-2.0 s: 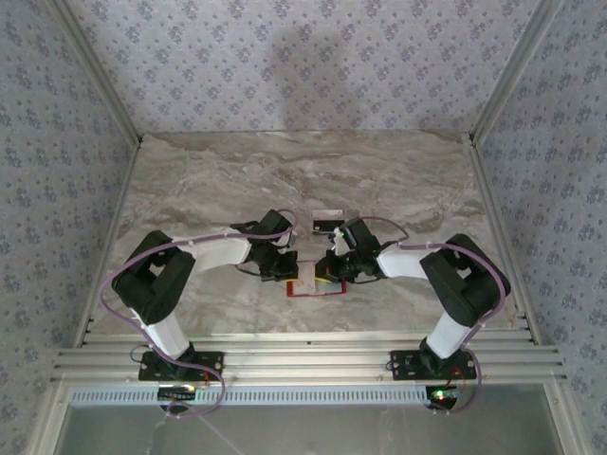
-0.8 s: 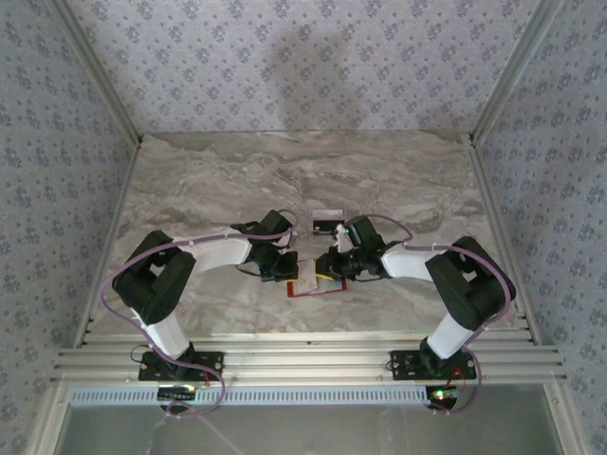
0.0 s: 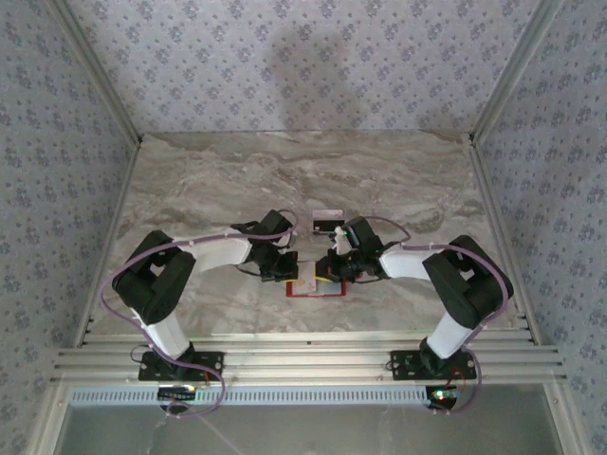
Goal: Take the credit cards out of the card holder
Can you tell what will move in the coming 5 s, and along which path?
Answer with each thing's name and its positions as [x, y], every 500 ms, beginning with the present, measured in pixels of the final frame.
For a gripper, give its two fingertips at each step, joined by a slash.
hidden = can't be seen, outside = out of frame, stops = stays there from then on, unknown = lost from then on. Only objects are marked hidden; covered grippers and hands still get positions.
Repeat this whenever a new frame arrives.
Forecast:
pale patterned credit card: [305, 278] [319, 278] [328, 276] [337, 261] [344, 245] [339, 230] [328, 214] [328, 211] [328, 216] stops
robot's right gripper: [314, 275]/[314, 275] [326, 276]/[326, 276] [333, 273]/[334, 273] [339, 255]/[339, 255] [351, 243]/[351, 243] [349, 232]/[349, 232] [337, 213]/[337, 213] [330, 208]/[330, 208] [331, 212]/[331, 212] [331, 215]/[330, 213] [329, 209]/[329, 205]

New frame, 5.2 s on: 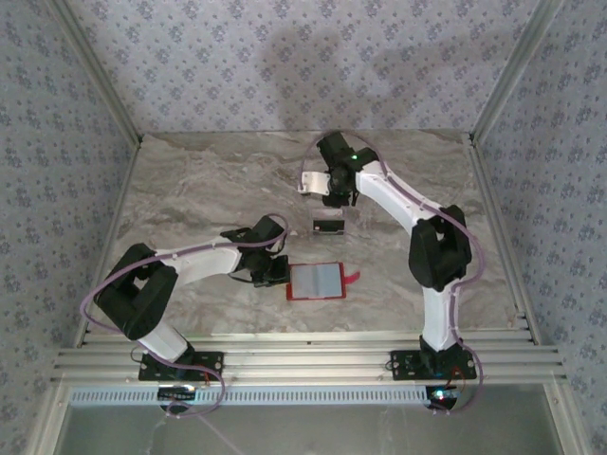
robot's right gripper: [330, 199]/[330, 194] [336, 208]/[339, 204] [333, 236]/[334, 236] [312, 264]/[313, 264] [299, 282]/[300, 282] [295, 283]/[298, 283] [303, 282]/[311, 282] [315, 280]/[330, 280] [336, 278]/[350, 276] [323, 275]/[330, 275] [311, 278]/[315, 279]

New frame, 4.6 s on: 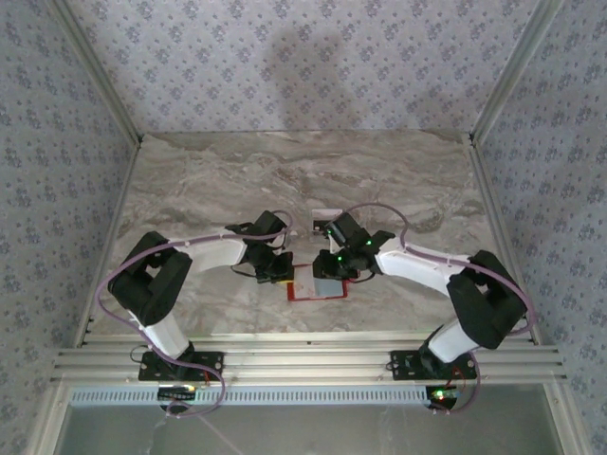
robot's right gripper: [316, 274]/[323, 274] [312, 279]/[316, 280] [313, 281]/[317, 281] [309, 279]/[312, 280] [311, 278]/[313, 278] [313, 278]/[317, 279] [312, 276]/[316, 277] [313, 280]/[316, 281] [309, 279]/[311, 280] stops

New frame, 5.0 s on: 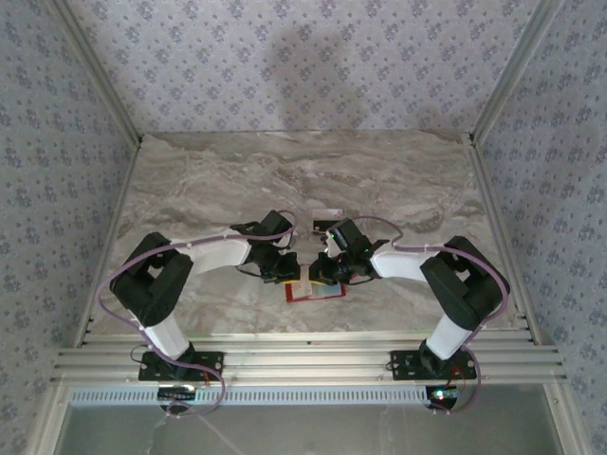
pale patterned credit card: [302, 282] [305, 281] [308, 280] [322, 274] [337, 267] [343, 252] [341, 232] [331, 214] [328, 208] [328, 213] [328, 215]
robot's left gripper: [295, 280]/[298, 280] [295, 281]/[297, 281] [295, 281]/[297, 281] [292, 281]/[294, 281] [284, 279]/[288, 278] [281, 270]/[286, 269] [271, 276]/[277, 275] [268, 275]/[274, 274] [265, 275]/[271, 273] stops
robot's right gripper: [309, 279]/[310, 279] [310, 278]/[311, 279] [316, 277]/[316, 277] [328, 270]/[328, 270] [341, 264]/[342, 264] [348, 251]/[349, 251] [349, 235]/[349, 235] [337, 214]/[337, 214] [330, 204]/[330, 204] [330, 212]/[330, 212] [329, 214]/[329, 209]

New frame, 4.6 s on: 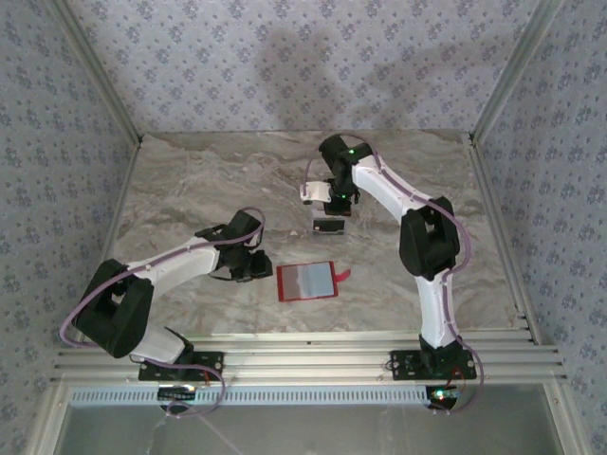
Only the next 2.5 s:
robot's left gripper: [262, 276]/[269, 274] [261, 276]/[268, 274] [251, 272]/[269, 267] [210, 239]/[243, 235] [160, 231]/[194, 225] [165, 226]/[197, 219]
robot's right gripper: [330, 212]/[330, 212] [329, 211]/[329, 206] [341, 210]/[347, 180] [380, 213]/[408, 195] [404, 220]/[437, 219] [404, 219]/[436, 220]

